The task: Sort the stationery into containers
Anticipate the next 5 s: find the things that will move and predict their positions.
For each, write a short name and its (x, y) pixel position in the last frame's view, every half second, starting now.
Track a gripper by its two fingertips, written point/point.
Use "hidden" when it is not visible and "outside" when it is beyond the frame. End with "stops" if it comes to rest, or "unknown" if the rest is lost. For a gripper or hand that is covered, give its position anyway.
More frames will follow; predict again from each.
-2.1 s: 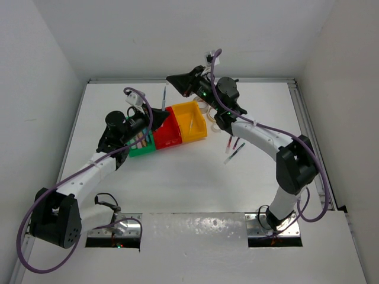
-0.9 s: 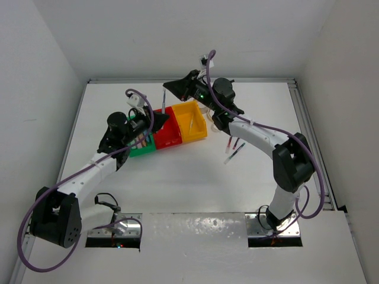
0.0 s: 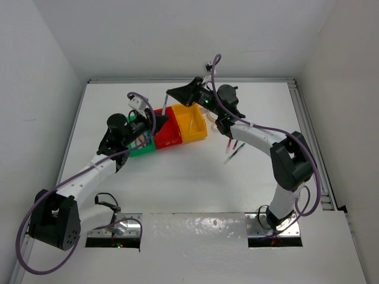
blue and white pen: (163, 111) (163, 111) (163, 114) (156, 93) (158, 101) (160, 105) (160, 106) (161, 114) (162, 109) (162, 108) (182, 104)
robot's left gripper: (167, 115)/(168, 116) (166, 115)/(167, 116) (166, 120)/(168, 121) (160, 94)/(162, 96) (163, 105)/(165, 106) (165, 108)/(167, 109) (164, 107)/(165, 108) (165, 113)/(167, 114) (166, 114)/(168, 115) (167, 114)/(169, 115) (153, 103)/(170, 112)
robot's right gripper: (168, 91)/(168, 91) (165, 94)/(165, 94) (167, 102)/(167, 102) (169, 131)/(171, 129) (174, 83)/(175, 82) (159, 86)/(165, 81) (157, 88)/(158, 87) (157, 98)/(158, 98) (156, 107)/(158, 105) (156, 108)/(157, 108) (181, 96)/(182, 96)

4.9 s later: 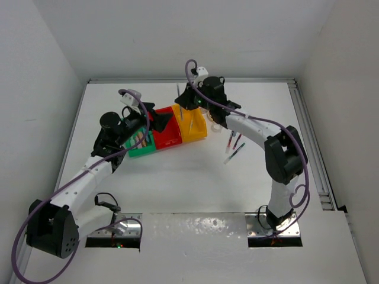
blue and white pen: (179, 102) (192, 116) (191, 121) (191, 121) stops
red pen: (230, 141) (230, 141) (230, 141) (230, 141) (230, 141) (230, 141) (230, 141) (230, 141) (229, 140) (226, 129) (200, 123)
robot's left gripper: (155, 103)/(172, 113) (147, 104)/(166, 111) (144, 102)/(164, 110) (142, 101)/(162, 108) (128, 106)/(151, 110) (123, 110)/(146, 113) (116, 116)/(140, 119) (101, 135)/(124, 135) (99, 136)/(122, 136) (99, 139)/(122, 138) (99, 141)/(121, 139)
robot's right gripper: (177, 100)/(178, 99) (189, 110)/(190, 110) (189, 118)/(190, 118) (187, 119)/(192, 118) (184, 116)/(192, 115) (188, 106)/(191, 105) (234, 122)/(240, 123) (231, 135)/(236, 135) (229, 139)/(230, 139) (224, 121)/(224, 121) (188, 110)/(189, 110)

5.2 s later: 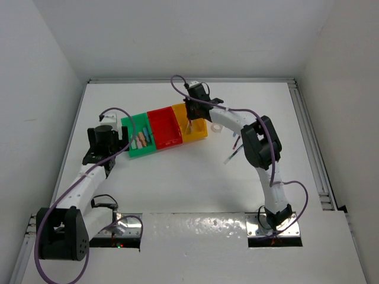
light blue pen: (237, 127) (237, 127) (237, 127) (237, 127) (232, 122) (195, 102) (190, 120) (189, 124) stops
pink pen: (239, 138) (239, 138) (239, 138) (239, 138) (239, 138) (239, 138) (239, 138) (239, 138) (239, 138) (238, 135) (195, 100)
green pen: (235, 153) (235, 153) (235, 153) (235, 153) (235, 153) (235, 153) (235, 153) (235, 153) (237, 155) (240, 159) (241, 160)
robot's right gripper: (189, 115)/(189, 115) (186, 116)/(193, 115) (238, 99)/(245, 100) (237, 124)/(243, 125) (240, 124)/(240, 124) (193, 94)/(194, 94) (188, 115)/(190, 115) (207, 100)/(208, 100) (240, 131)/(248, 133) (243, 133)/(243, 133) (196, 92)/(196, 91)

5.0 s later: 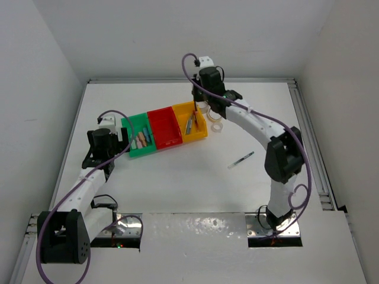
pink pen: (195, 99) (191, 119) (194, 120) stops
green pen: (241, 160) (241, 160) (241, 160) (242, 161) (243, 162) (243, 161) (243, 159) (240, 145) (194, 112) (189, 120) (192, 120)
robot's right gripper: (195, 91)/(196, 91) (186, 114)/(190, 113) (209, 102)/(212, 102) (234, 145)/(247, 152) (235, 149)/(246, 155) (238, 148)/(249, 156) (236, 154)/(242, 160) (242, 150)/(242, 150) (189, 98)/(190, 98) (187, 117)/(187, 117) (183, 118)/(192, 114)

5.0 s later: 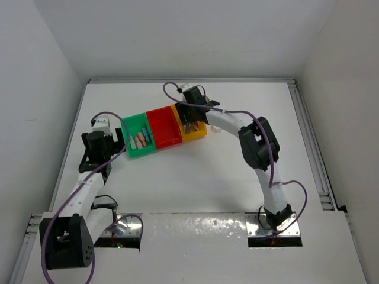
wide clear tape roll: (201, 104) (201, 104) (201, 104) (202, 101) (185, 101) (155, 104) (161, 120) (163, 121) stops
robot's right gripper: (183, 120)/(193, 115) (209, 75)/(217, 77) (207, 97)/(212, 97) (209, 101)/(211, 101) (214, 95)/(214, 96) (164, 90)/(165, 90) (168, 115)/(169, 114) (169, 116)/(171, 115) (164, 117)/(170, 113) (222, 81)/(233, 84) (221, 112)/(228, 113)

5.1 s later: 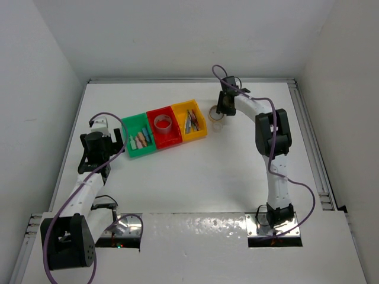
beige tape roll: (216, 114) (221, 112) (169, 86) (164, 108) (163, 122) stops
small clear tape roll: (217, 127) (217, 127) (217, 127) hidden hidden (217, 127) (217, 127) (219, 127) (165, 97) (161, 118) (162, 122)
robot's right gripper: (221, 113)/(228, 115) (230, 115)/(230, 115) (182, 82)/(183, 82) (171, 116)/(172, 116) (166, 117)/(174, 113) (210, 96)/(221, 97) (218, 125)/(226, 126) (224, 127)/(225, 127) (171, 94)/(172, 94) (165, 117)/(166, 117) (158, 117)/(173, 108)

